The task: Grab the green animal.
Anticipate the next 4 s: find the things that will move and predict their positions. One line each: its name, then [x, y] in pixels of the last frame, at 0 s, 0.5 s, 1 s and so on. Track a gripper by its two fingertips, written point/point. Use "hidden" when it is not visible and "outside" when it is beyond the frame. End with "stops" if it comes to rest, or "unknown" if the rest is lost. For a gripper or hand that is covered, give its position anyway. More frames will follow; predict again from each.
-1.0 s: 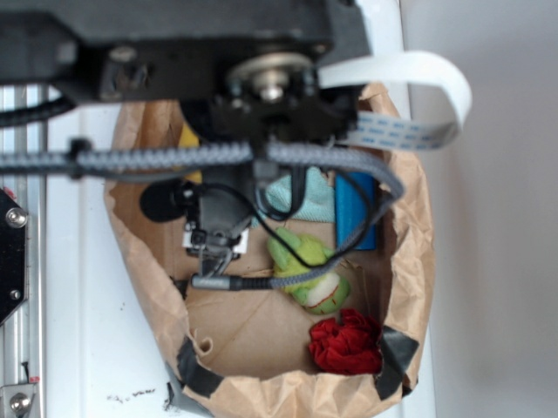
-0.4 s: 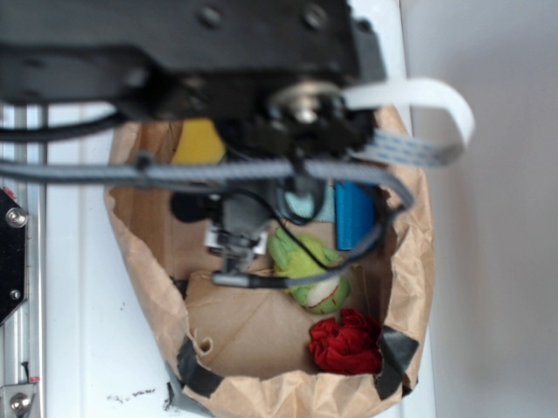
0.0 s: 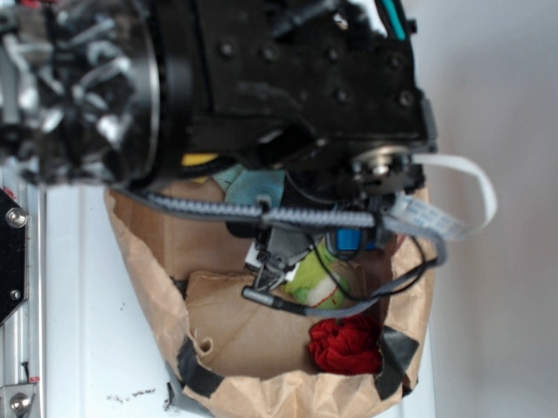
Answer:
green plush frog: [308, 271] [308, 271] [308, 271] hidden hidden hidden hidden hidden [296, 269]
black robot gripper: [279, 209]/[355, 213] [263, 249]/[335, 228] [262, 259]/[331, 233] [270, 266]/[331, 242] [278, 273]/[330, 250] [286, 280]/[330, 259] [282, 282]/[323, 263] [274, 283]/[316, 266] [273, 263]/[318, 248]

